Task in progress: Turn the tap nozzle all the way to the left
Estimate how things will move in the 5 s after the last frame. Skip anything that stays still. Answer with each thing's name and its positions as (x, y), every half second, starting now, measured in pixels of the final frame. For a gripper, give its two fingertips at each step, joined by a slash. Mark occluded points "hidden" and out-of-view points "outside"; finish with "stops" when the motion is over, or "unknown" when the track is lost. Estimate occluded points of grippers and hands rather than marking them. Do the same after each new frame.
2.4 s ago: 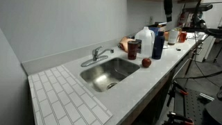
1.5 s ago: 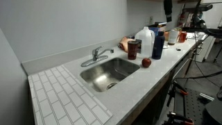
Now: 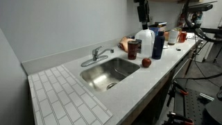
gripper: (147, 22)/(145, 29) (146, 22)/(143, 29) (129, 28)/(123, 33) (115, 36)/(106, 41) (110, 43)/(99, 47) (110, 43)/(99, 48) (113, 42)/(104, 47) (115, 44)/(106, 48) (112, 49)/(103, 53) (110, 53)/(101, 57) (108, 54)/(98, 58)

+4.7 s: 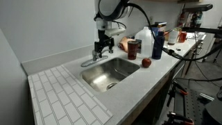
chrome tap nozzle: (105, 52) (101, 54) (95, 56) (90, 55) (86, 55) (82, 54) stops
gripper: (110, 53)/(101, 57) (105, 55)/(96, 60) (98, 59)/(88, 65) (89, 58)/(79, 65) (81, 55)/(72, 63) (77, 54)/(67, 62) (76, 54)/(65, 62) (76, 54)/(65, 61) (80, 52)/(69, 61) (83, 52)/(72, 61) (82, 51)/(71, 59)

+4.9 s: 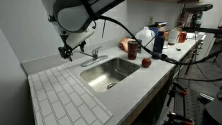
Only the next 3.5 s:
gripper: (82, 51)/(71, 60) (80, 49)/(70, 58) (76, 46)/(65, 54) (77, 45)/(66, 52) (78, 45)/(66, 52) (87, 37)/(76, 43) stops

